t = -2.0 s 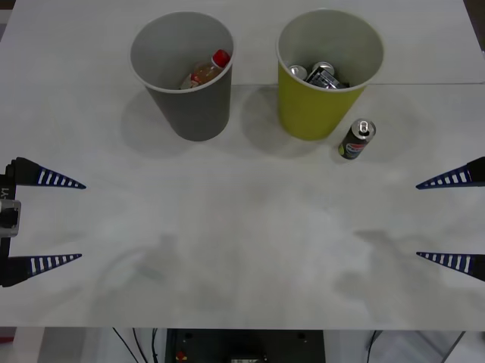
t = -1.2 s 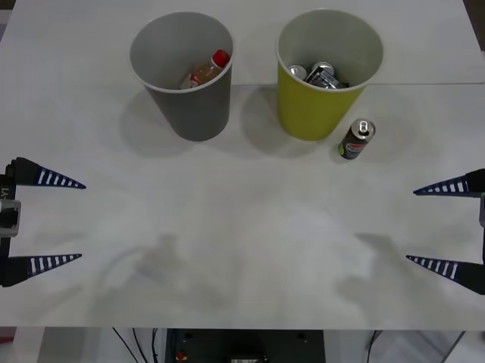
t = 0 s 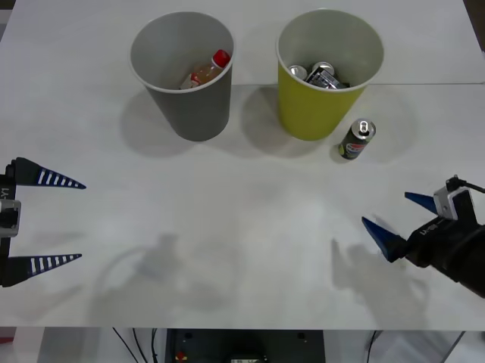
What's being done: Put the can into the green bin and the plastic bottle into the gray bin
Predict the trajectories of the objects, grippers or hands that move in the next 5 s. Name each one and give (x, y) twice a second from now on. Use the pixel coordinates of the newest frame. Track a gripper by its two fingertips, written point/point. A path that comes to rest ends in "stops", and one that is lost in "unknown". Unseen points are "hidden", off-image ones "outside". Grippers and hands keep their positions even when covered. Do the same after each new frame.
black Pepsi can: (357, 139) (357, 139) (357, 139) (357, 139) (357, 139) (357, 139) (357, 139) (357, 139) (360, 142) (362, 151) (392, 160)
robot's right gripper: (365, 218)/(406, 197) (364, 204)/(408, 195) (353, 189)/(395, 181) (343, 169)/(385, 162) (339, 155)/(381, 148) (335, 144)/(377, 138) (333, 137)/(374, 132) (343, 135)/(361, 132) (353, 134)/(356, 134) (352, 144)/(355, 143) (359, 155)/(362, 154)

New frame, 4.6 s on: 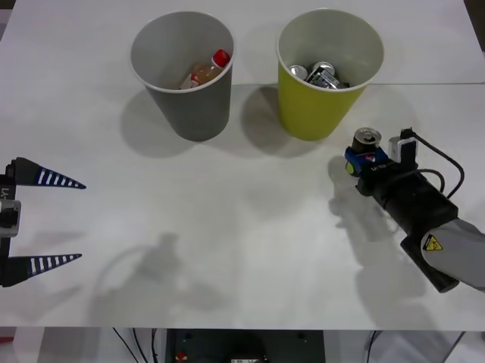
black Pepsi can: (363, 153) (400, 162) (437, 171) (470, 169) (483, 125) (455, 68) (396, 38) (350, 35) (340, 48) (337, 67) (336, 67)
robot's right gripper: (353, 146)/(356, 145) (362, 159)/(365, 157) (396, 173)/(399, 172) (458, 170)/(461, 169) (477, 127)/(481, 125) (443, 73)/(447, 71) (384, 38)/(387, 36) (337, 32)/(341, 30) (326, 46)/(355, 22) (340, 32)/(378, 1) (373, 41)/(407, 2)

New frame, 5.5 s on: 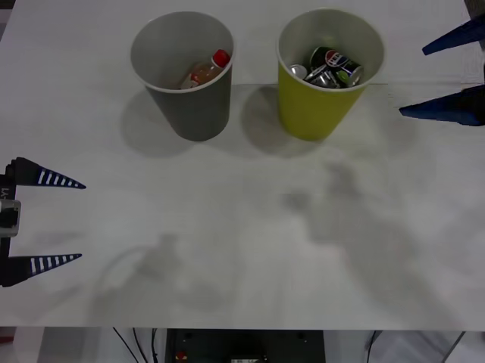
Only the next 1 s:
robot's right gripper: (404, 102)/(426, 47) (426, 197)/(429, 132) (427, 253)/(425, 183)

